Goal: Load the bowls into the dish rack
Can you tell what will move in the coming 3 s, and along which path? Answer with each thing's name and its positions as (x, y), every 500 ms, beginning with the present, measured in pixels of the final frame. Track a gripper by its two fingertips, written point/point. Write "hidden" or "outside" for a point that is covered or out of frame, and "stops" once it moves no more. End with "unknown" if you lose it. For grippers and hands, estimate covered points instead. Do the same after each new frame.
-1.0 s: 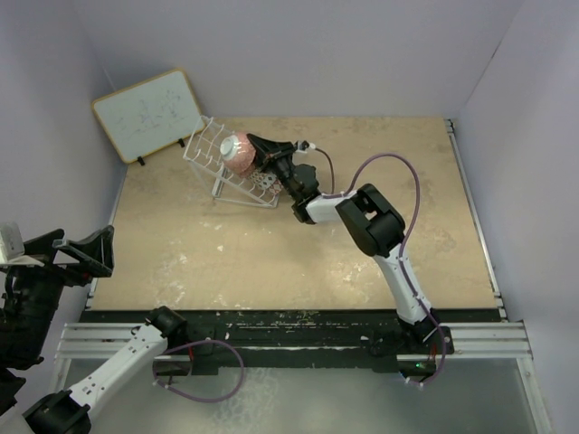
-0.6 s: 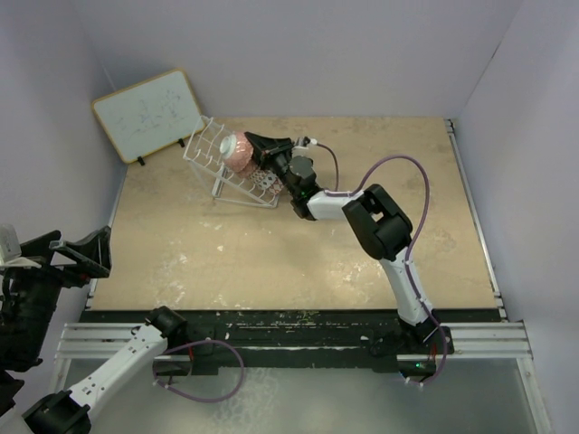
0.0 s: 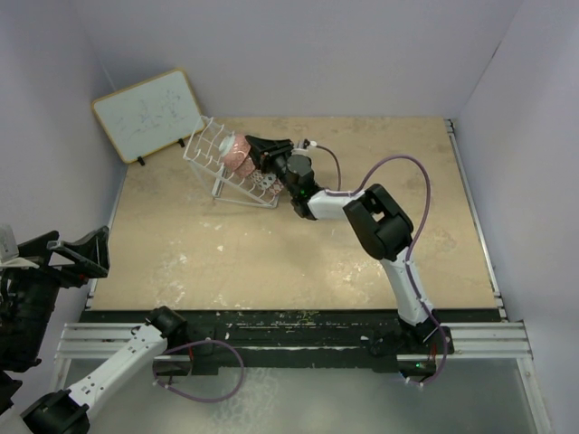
robot's left gripper: (57, 230)/(104, 226) (57, 230)/(104, 227) (59, 231)/(105, 228) (61, 231)/(106, 228) (75, 227)/(119, 226) (148, 208)/(187, 215) (165, 200)/(203, 200)
robot's right gripper: (247, 137)/(247, 142) (250, 138)/(250, 145) (255, 145)/(254, 152) (256, 146)/(256, 153) (263, 131)/(265, 139) (289, 156)/(300, 161) (329, 173)/(362, 180)

